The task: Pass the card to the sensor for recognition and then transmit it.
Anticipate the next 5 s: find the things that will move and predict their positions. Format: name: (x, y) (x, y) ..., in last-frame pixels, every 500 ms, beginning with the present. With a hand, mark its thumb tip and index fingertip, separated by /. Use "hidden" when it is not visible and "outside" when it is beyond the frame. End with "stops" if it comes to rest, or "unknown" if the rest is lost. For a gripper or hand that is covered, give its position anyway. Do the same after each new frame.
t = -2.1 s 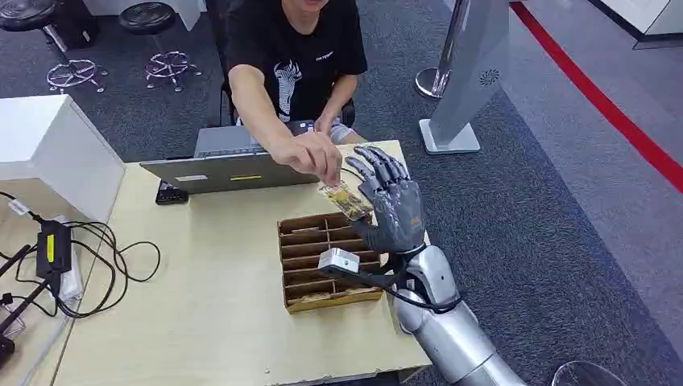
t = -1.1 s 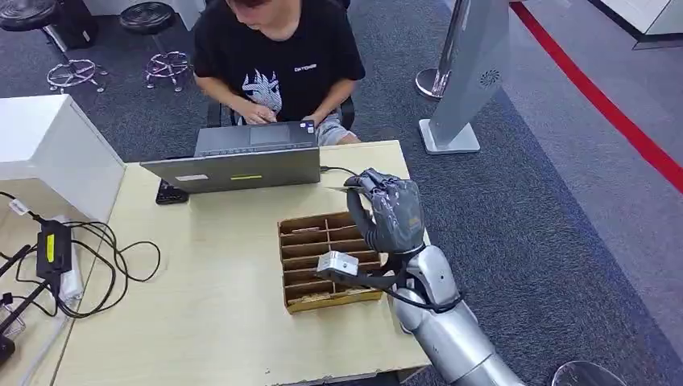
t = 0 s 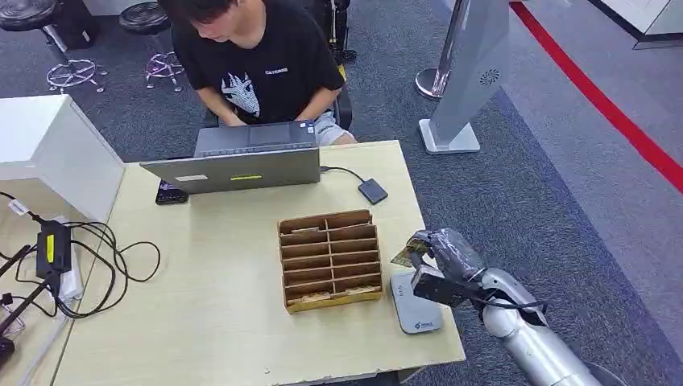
yellow printed card: (411, 252) (416, 276) (412, 292) (399, 306) (388, 312) (366, 248) (339, 128) (341, 126) (288, 101) hidden hidden
robot hand: (413, 255)/(411, 242) (418, 276)/(412, 264) (415, 291)/(407, 279) (404, 304)/(395, 290) (394, 307)/(385, 293) (373, 247)/(366, 234) (343, 135)/(340, 116) (345, 133)/(345, 115) (323, 119)/(333, 75) (336, 170)/(347, 99) (347, 200)/(359, 120)
human hand on the left: (241, 128)/(249, 130) (244, 127)/(252, 129) (245, 127)/(254, 129) (246, 127)/(255, 129) (248, 126)/(257, 128) (261, 114)/(266, 125) (293, 86)/(289, 121) (332, 119)/(334, 131) (285, 94)/(288, 101) (280, 112)/(282, 119) (274, 121)/(276, 126)
human hand on the right: (296, 122)/(293, 128) (296, 122)/(294, 128) (298, 121)/(295, 128) (296, 121)/(294, 128) (286, 121)/(284, 126) (287, 120)/(288, 126) (313, 118)/(313, 127) (311, 119)/(308, 128) (305, 118)/(304, 127) (299, 119)/(297, 127) (295, 120)/(293, 127)

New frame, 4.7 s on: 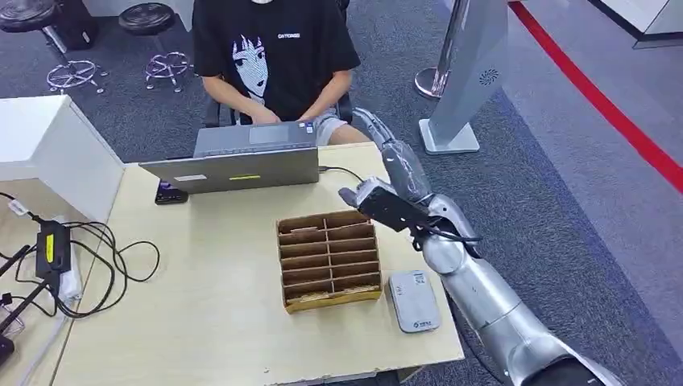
robot hand: (341, 191)/(353, 109) (350, 207)/(363, 127) (373, 221)/(380, 158) (371, 228)/(374, 172) (367, 231)/(368, 173) (345, 236)/(343, 178) (338, 235)/(330, 177) (341, 231)/(331, 174) (346, 230)/(336, 172) (349, 234)/(342, 177) (351, 238)/(345, 186)
human hand on the left: (277, 119)/(280, 126) (271, 123)/(274, 127) (272, 122)/(276, 126) (272, 122)/(276, 126) (270, 122)/(273, 126) (270, 122)/(273, 126) (270, 122)/(273, 126) (270, 122)/(273, 126) (271, 121)/(275, 126) (270, 120)/(275, 125) (261, 123)/(266, 127)
human hand on the right: (297, 119)/(295, 127) (295, 121)/(292, 127) (301, 120)/(300, 127) (303, 119)/(303, 128) (303, 119)/(303, 128) (303, 119)/(303, 128) (303, 119)/(303, 128) (303, 119)/(303, 128) (301, 119)/(302, 127) (285, 84)/(290, 88) (263, 4)/(266, 1)

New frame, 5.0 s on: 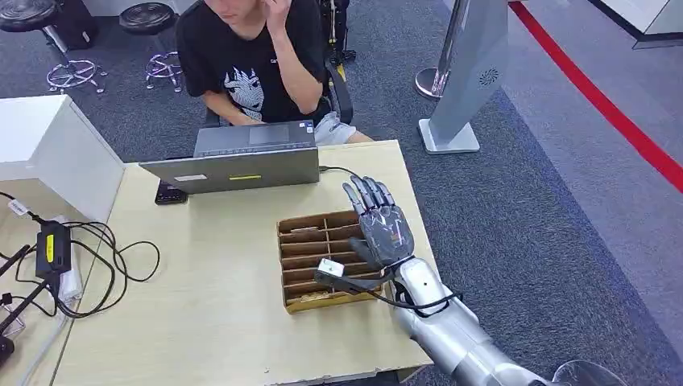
robot hand: (351, 239)/(345, 184) (354, 233)/(347, 202) (357, 226)/(353, 216) (361, 222)/(358, 207) (364, 227)/(365, 173) (359, 234)/(357, 176) (349, 238)/(345, 182) (347, 236)/(343, 190) (351, 229)/(349, 212) (355, 225)/(352, 215) (372, 202)/(368, 193)
human hand on the left: (261, 123)/(266, 127) (261, 123)/(266, 127) (261, 123)/(266, 127) (261, 123)/(266, 127) (260, 123)/(264, 127) (261, 123)/(264, 127) (270, 114)/(274, 121) (289, 101)/(292, 111) (297, 113)/(301, 118) (305, 114)/(299, 119) (304, 113)/(302, 118)
human hand on the right: (264, 4)/(266, 1) (262, 3)/(265, 0) (262, 4)/(267, 0) (260, 5)/(265, 0) (260, 5)/(265, 0) (268, 9)/(272, 3) (289, 46)/(294, 46) (307, 108)/(313, 122) (303, 117)/(310, 128) (307, 119)/(312, 132) (312, 122)/(316, 135)

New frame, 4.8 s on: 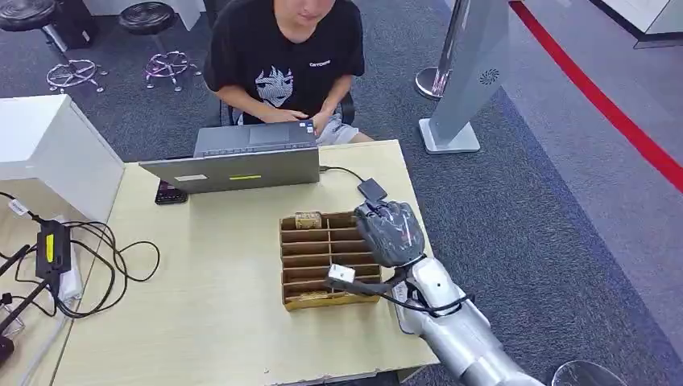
tan printed card: hidden (411, 288) (417, 303) (415, 297) (387, 242) hidden hidden hidden hidden hidden hidden
robot hand: (359, 221)/(356, 211) (400, 165)/(392, 158) (406, 145)/(398, 138) (394, 152)/(384, 144) (382, 159)/(378, 138) (385, 179)/(410, 128) (382, 197)/(411, 135) (367, 210)/(377, 150) (353, 222)/(343, 166) (351, 230)/(332, 176) (357, 234)/(335, 182)
human hand on the left: (307, 115)/(301, 119) (298, 110)/(303, 115) (337, 102)/(350, 103) (386, 223)/(394, 234) (386, 232)/(380, 242) (367, 218)/(355, 228) (340, 200)/(334, 208) (302, 155)/(303, 158) (264, 110)/(272, 107) (260, 100)/(267, 98) (278, 113)/(279, 116)
human hand on the right: (311, 121)/(315, 134) (315, 124)/(317, 138) (316, 126)/(317, 140) (322, 130)/(324, 142) (323, 131)/(326, 141) (327, 127)/(331, 137) (330, 125)/(331, 136) (327, 125)/(326, 137) (325, 125)/(321, 138) (316, 122)/(314, 134) (302, 118)/(305, 128)

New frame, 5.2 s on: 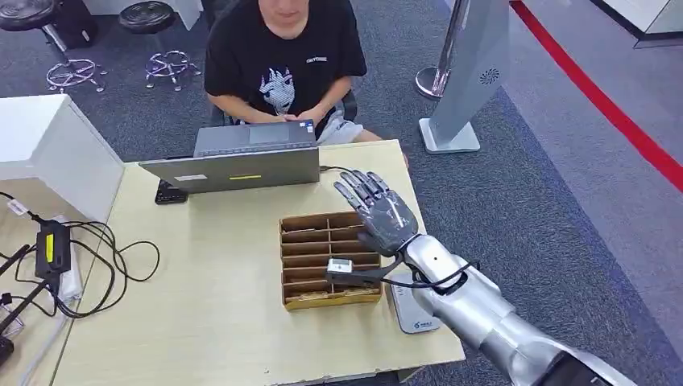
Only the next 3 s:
tan printed card: hidden hidden (361, 224) (362, 224) (360, 205) (349, 168) (331, 120)
robot hand: (360, 236)/(336, 184) (359, 232)/(338, 190) (359, 223)/(348, 202) (359, 215)/(353, 204) (358, 195)/(351, 183) (349, 159)/(342, 145) (332, 115)/(326, 100)
human hand on the left: (285, 118)/(284, 124) (292, 117)/(287, 123) (295, 117)/(289, 123) (295, 117)/(288, 123) (312, 110)/(311, 126) (327, 103)/(333, 128) (324, 105)/(330, 124)
human hand on the right: (297, 116)/(301, 125) (298, 116)/(302, 125) (298, 116)/(301, 125) (297, 116)/(301, 125) (305, 120)/(308, 130) (314, 124)/(316, 135) (314, 124)/(316, 135)

